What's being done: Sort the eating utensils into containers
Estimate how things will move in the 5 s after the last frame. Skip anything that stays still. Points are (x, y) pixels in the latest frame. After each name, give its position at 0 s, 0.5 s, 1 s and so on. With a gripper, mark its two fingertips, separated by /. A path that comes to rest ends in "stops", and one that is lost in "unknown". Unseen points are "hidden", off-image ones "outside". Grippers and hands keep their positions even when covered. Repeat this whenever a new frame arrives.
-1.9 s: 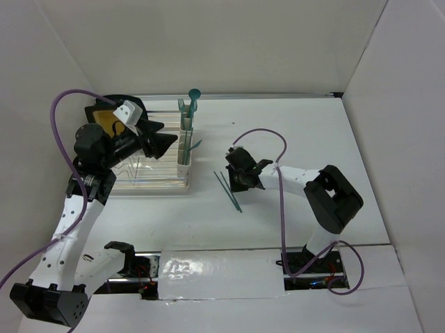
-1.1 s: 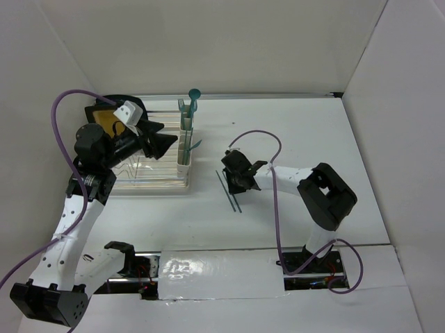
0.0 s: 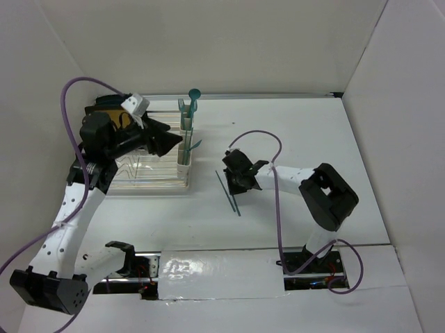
teal chopstick: (232, 195) (234, 171) (236, 165) (233, 160) (227, 145) (192, 123) (171, 130) (175, 134) (180, 140) (183, 145) (185, 146)
robot's left gripper: (171, 127)/(183, 137) (207, 138)/(219, 142) (220, 136)/(235, 137) (232, 137)/(243, 137) (238, 130)/(238, 130) (203, 97)/(203, 97) (180, 113)/(180, 113) (183, 115)/(183, 115) (186, 123)/(190, 126) (173, 110)/(186, 120) (156, 111)/(173, 123)
robot's right gripper: (233, 191)/(233, 191) (234, 168)/(234, 168) (236, 160)/(236, 160) (234, 154)/(234, 154) (233, 137)/(248, 136) (245, 150)/(267, 150) (241, 159)/(264, 159) (236, 166)/(258, 166) (226, 178)/(247, 174) (220, 187)/(233, 183) (224, 193)/(231, 191)

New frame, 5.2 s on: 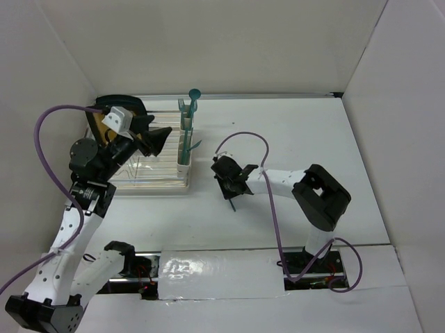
teal chopstick: (225, 191) (225, 169) (225, 143) (214, 123) (209, 118) (203, 109) (178, 116) (173, 124) (178, 134) (182, 142) (185, 147)
robot's left gripper: (154, 116)/(171, 127) (163, 128)/(178, 136) (195, 105)/(209, 110) (207, 104)/(220, 106) (223, 109)/(224, 109) (214, 96)/(215, 96) (180, 90)/(180, 90) (188, 113)/(189, 114) (190, 128)/(191, 128) (184, 125)/(197, 133) (159, 111)/(181, 119)
robot's right gripper: (227, 195)/(229, 194) (232, 197)/(233, 197) (228, 147)/(228, 147) (215, 128)/(215, 128) (212, 124)/(212, 124) (225, 117)/(245, 115) (242, 132)/(262, 135) (240, 135)/(261, 140) (241, 135)/(262, 140) (242, 137)/(263, 141) (252, 131)/(274, 137)

